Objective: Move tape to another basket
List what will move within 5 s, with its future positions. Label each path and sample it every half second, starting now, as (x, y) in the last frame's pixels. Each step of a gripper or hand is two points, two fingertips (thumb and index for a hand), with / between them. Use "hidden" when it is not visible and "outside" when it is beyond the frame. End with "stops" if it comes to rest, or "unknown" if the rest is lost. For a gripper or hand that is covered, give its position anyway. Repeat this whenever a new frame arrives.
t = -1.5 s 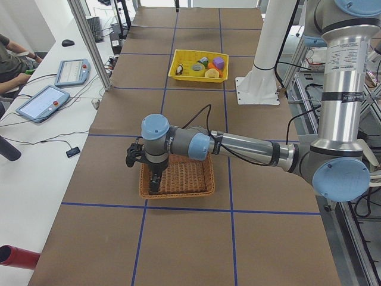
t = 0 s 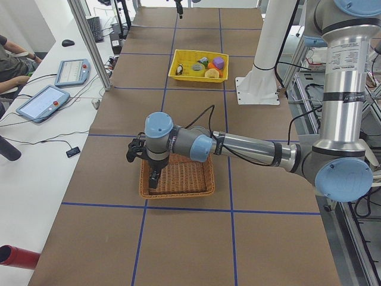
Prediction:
yellow tape roll: (197, 69) (197, 69) (197, 69) (197, 69) (197, 69) (197, 69) (197, 69) (196, 68) (195, 66) (193, 61) (191, 55)
human hand on the right: (39, 62)/(42, 63) (39, 62)/(42, 63) (39, 62)/(42, 63) (43, 57)/(47, 56) (47, 50)/(52, 47) (52, 44)/(57, 41) (56, 40)/(60, 37) (55, 42)/(59, 39) (54, 44)/(57, 41) (52, 46)/(55, 43) (51, 48)/(53, 45)
robot's left gripper: (155, 186)/(161, 167) (156, 187)/(162, 168) (156, 185)/(162, 167) (156, 181)/(163, 162) (154, 178)/(160, 159) (154, 178)/(160, 159) (154, 178)/(160, 159) (155, 176)/(160, 157) (155, 175)/(160, 156) (153, 153)/(157, 134) (155, 120)/(156, 102)
robot's right gripper: (181, 20)/(178, 15) (182, 23)/(179, 19) (183, 29)/(180, 26) (189, 47)/(185, 43) (194, 61)/(189, 56) (195, 65)/(191, 60) (194, 69)/(190, 65) (195, 68)/(192, 66) (193, 64)/(192, 63) (189, 58)/(189, 57) (192, 56)/(192, 56)

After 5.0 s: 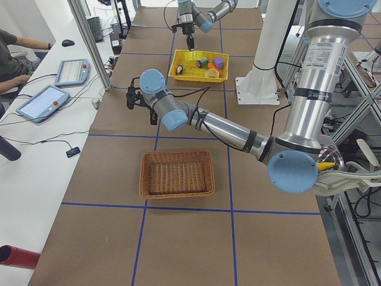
yellow tape roll: (191, 55) (195, 55) (200, 54) (201, 54) (200, 53) (201, 53) (203, 53) (204, 54) (206, 55) stops
human hand on the right: (51, 48)/(53, 45) (51, 47)/(53, 45) (51, 47)/(53, 45) (52, 46)/(55, 43) (54, 43)/(57, 40) (54, 43)/(58, 39) (55, 42)/(59, 39) (55, 41)/(59, 38) (55, 41)/(59, 38) (50, 49)/(54, 47) (42, 60)/(45, 59)
robot's left gripper: (155, 121)/(156, 103) (155, 109)/(156, 92) (164, 91)/(164, 74) (179, 74)/(177, 56) (189, 64)/(186, 47) (196, 58)/(193, 43) (200, 60)/(197, 45) (204, 58)/(201, 43) (205, 55)/(203, 44) (205, 52)/(204, 47) (205, 51)/(205, 47)
robot's right gripper: (192, 56)/(191, 56) (197, 53)/(197, 54) (199, 56)/(199, 58) (200, 58)/(200, 60) (199, 58)/(199, 61) (200, 59)/(200, 62) (201, 59)/(202, 62) (204, 61)/(205, 64) (205, 61)/(206, 64) (205, 59)/(206, 64) (204, 55)/(206, 65)

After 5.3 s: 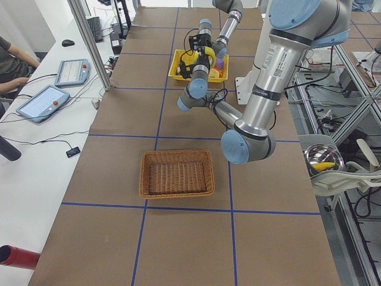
yellow tape roll: (206, 57) (185, 70) (173, 95) (165, 127) (160, 156) (164, 164) (172, 168) (178, 169) (179, 171) stops
robot's left gripper: (204, 52)/(203, 48) (187, 61)/(187, 57) (172, 88)/(171, 84) (163, 122)/(163, 118) (159, 147)/(159, 143) (162, 159)/(163, 155) (172, 163)/(172, 159) (180, 161)/(180, 157) (180, 164)/(180, 161) (180, 168)/(180, 164) (180, 169)/(179, 156)
robot's right gripper: (203, 54)/(205, 64) (198, 52)/(198, 63) (189, 50)/(187, 57) (183, 44)/(180, 48) (180, 40)/(178, 40) (176, 36)/(174, 33) (177, 32)/(175, 28) (179, 32)/(177, 28) (179, 33)/(177, 29) (179, 33)/(177, 29) (177, 29)/(176, 26)

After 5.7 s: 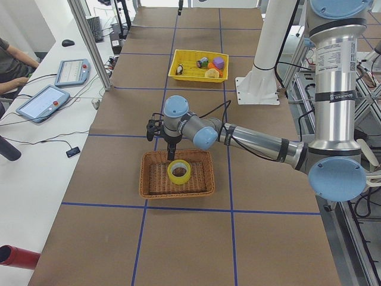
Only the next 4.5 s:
robot's left gripper: (170, 158)/(172, 142) (165, 171)/(170, 154) (167, 181)/(171, 162) (167, 182)/(171, 163) (164, 181)/(168, 162) (162, 178)/(167, 160) (162, 175)/(167, 157) stops
robot's right gripper: (179, 17)/(179, 14) (182, 9)/(182, 5) (182, 5)/(181, 0) stops

